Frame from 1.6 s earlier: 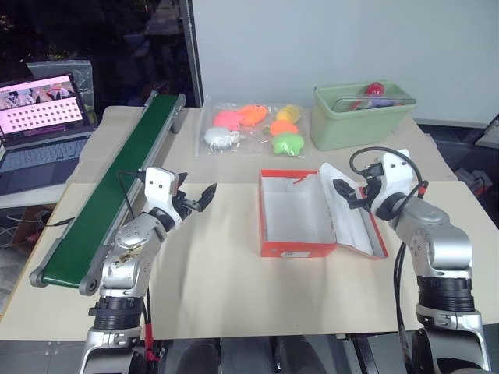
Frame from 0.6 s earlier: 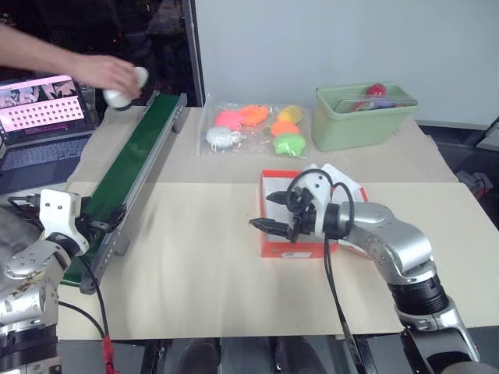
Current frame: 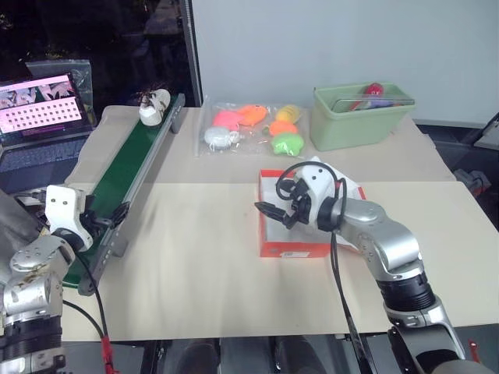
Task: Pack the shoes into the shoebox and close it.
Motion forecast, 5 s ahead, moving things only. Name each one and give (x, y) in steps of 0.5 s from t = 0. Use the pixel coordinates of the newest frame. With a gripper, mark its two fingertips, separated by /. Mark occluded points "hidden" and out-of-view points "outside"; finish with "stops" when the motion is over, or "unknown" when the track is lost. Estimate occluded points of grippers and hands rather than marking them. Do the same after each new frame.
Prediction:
white sneaker with brown laces: (154, 108) (140, 130) (126, 153) (112, 171) (107, 163) (151, 141) (235, 157) (231, 152) (234, 149) (244, 153) (257, 146)
left gripper: (94, 195)/(129, 202) (92, 196)/(127, 202) (90, 197)/(125, 203) (88, 196)/(122, 202) (89, 177)/(120, 182) (137, 154)/(164, 160) (216, 166)/(242, 175) (210, 159)/(238, 170) (210, 156)/(241, 167) (218, 160)/(253, 173) (222, 163)/(257, 179)
right gripper: (254, 204)/(274, 185) (254, 204)/(275, 185) (254, 204)/(276, 185) (254, 197)/(276, 180) (252, 179)/(275, 166) (235, 148)/(254, 150) (221, 146)/(232, 150) (232, 149)/(242, 153) (231, 148)/(242, 153) (233, 139)/(243, 148) (248, 139)/(256, 146)

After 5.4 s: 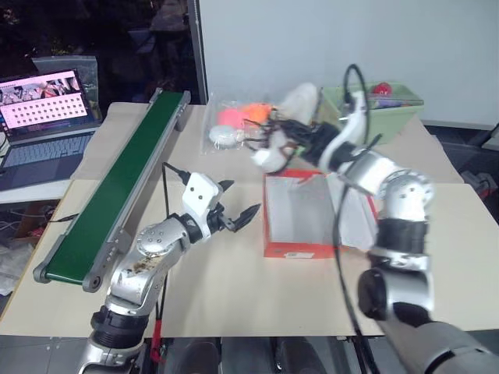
white sneaker with brown laces: (288, 129) (327, 192) (323, 209) (318, 198) (317, 207) (315, 213) stops
white sneaker with brown laces: hidden hidden hidden hidden hidden (3, 69) (101, 82) (155, 100) (140, 121) (126, 142) (112, 166)
left gripper: (234, 182)/(261, 204) (241, 187)/(266, 212) (244, 185)/(270, 210) (247, 180)/(273, 205) (249, 177)/(275, 201) (248, 176)/(275, 200) (234, 172)/(261, 192) (185, 165)/(214, 178) (143, 173)/(174, 185) (102, 181)/(133, 191) (93, 183)/(124, 192)
right gripper: (278, 124)/(283, 131) (317, 188)/(321, 192) (310, 209)/(315, 212) (306, 193)/(311, 196) (307, 196)/(315, 195) (308, 186)/(323, 173) (287, 188)/(307, 170) (261, 197)/(281, 177) (255, 200)/(277, 182) (248, 203)/(273, 188) (244, 203)/(271, 188)

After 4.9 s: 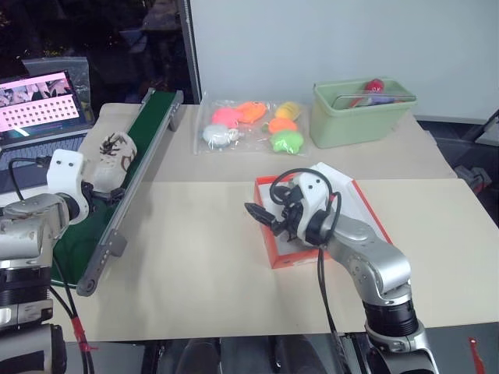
white sneaker with brown laces: (114, 163) (105, 179) (107, 178) (159, 130) (250, 132) (254, 143) (264, 146) (270, 143) (272, 143) (274, 147) (289, 168)
left gripper: (94, 182)/(126, 191) (89, 189)/(116, 195) (92, 185)/(116, 189) (145, 145)/(170, 149) (233, 149)/(257, 153) (238, 159)/(260, 164) (247, 160)/(267, 168) (250, 157)/(270, 167) (252, 156)/(272, 165) (250, 159)/(269, 171) (242, 182)/(260, 199)
right gripper: (244, 204)/(271, 189) (245, 198)/(271, 184) (247, 193)/(274, 180) (254, 158)/(269, 160) (257, 147)/(267, 153) (258, 145)/(267, 153) (259, 143)/(268, 152) (257, 144)/(266, 152) (261, 148)/(268, 154) (266, 153)/(272, 157) (283, 168)/(288, 173)

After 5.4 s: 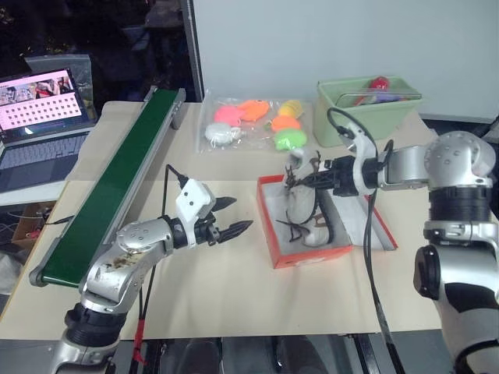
white sneaker with brown laces: (302, 185) (295, 200) (288, 212) (282, 222) (289, 221) (292, 222) (291, 222) (290, 221) (290, 220) hidden hidden
red shoebox with hinged lid: (319, 217) (317, 218) (314, 219) (312, 220) (320, 217) (323, 217) (322, 217) (322, 216) (328, 210) (306, 214) (311, 215)
left gripper: (236, 199)/(253, 221) (236, 204)/(253, 226) (236, 206)/(253, 228) (237, 207)/(255, 229) (239, 201)/(257, 223) (248, 202)/(264, 225) (249, 203)/(264, 227) (249, 204)/(264, 228) (249, 204)/(264, 228) (244, 204)/(260, 228) (241, 202)/(257, 224)
right gripper: (297, 181)/(302, 185) (290, 195)/(295, 198) (283, 208)/(289, 211) (275, 219)/(283, 219) (284, 199)/(292, 201) (308, 182)/(315, 184) (330, 207)/(336, 207) (352, 231)/(358, 229) (391, 217)/(398, 217) (357, 161)/(362, 166) (296, 196)/(300, 198)

